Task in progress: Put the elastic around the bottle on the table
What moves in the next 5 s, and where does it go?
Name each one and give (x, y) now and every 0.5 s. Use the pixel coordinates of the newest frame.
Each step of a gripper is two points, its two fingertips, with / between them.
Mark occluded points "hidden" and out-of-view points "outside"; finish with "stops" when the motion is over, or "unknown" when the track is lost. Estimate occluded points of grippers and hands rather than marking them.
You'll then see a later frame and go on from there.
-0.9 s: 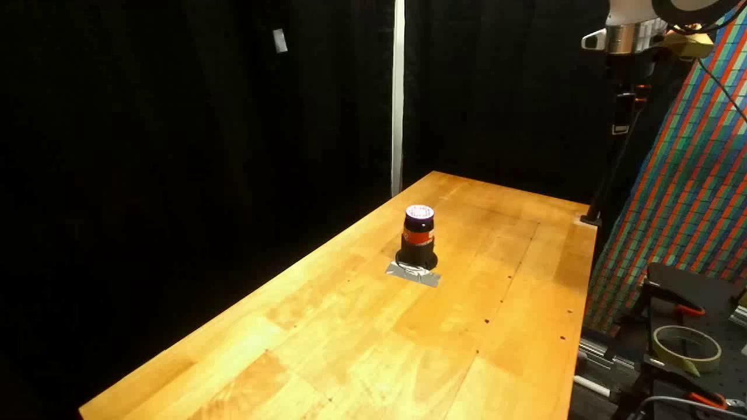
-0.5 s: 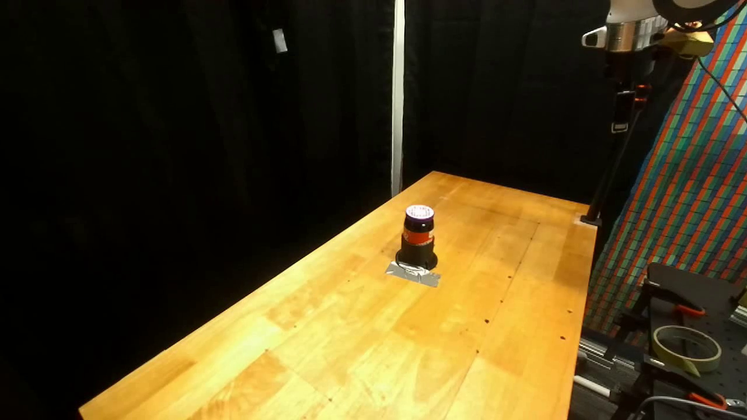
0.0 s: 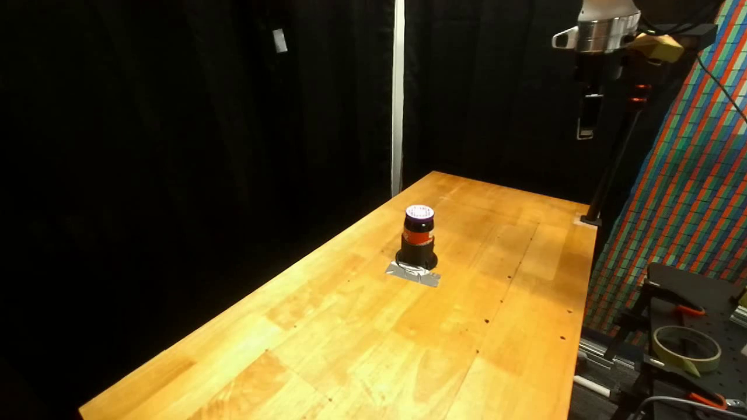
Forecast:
thin rubber band: (585, 138) (486, 165) (443, 183) (420, 197) (411, 210) (414, 219) (418, 223) (422, 225) (426, 229) stops
gripper: (584, 128)/(584, 144) (494, 154)/(486, 171) (448, 175)/(435, 190) (423, 192)/(410, 205) (416, 205)/(402, 219) (416, 215)/(402, 230) (425, 216)/(412, 231) (432, 215)/(419, 228) (450, 226)/(440, 239) (452, 230)/(448, 237) (447, 224)/(446, 225)

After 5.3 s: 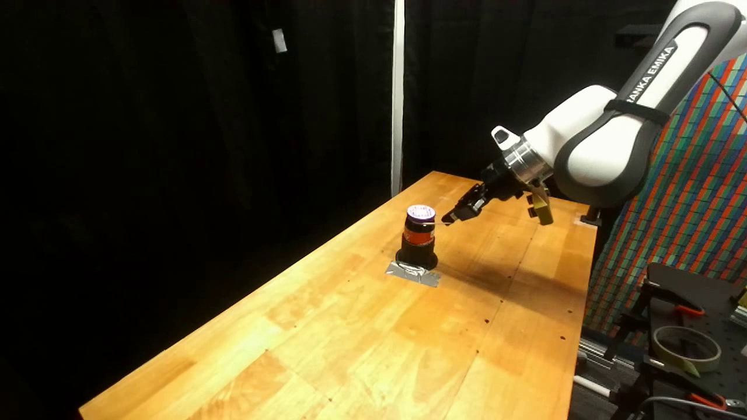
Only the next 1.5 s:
gripper: (444, 221)/(443, 223) (457, 221)/(456, 223) (464, 216)/(463, 217) (466, 218)/(464, 223)

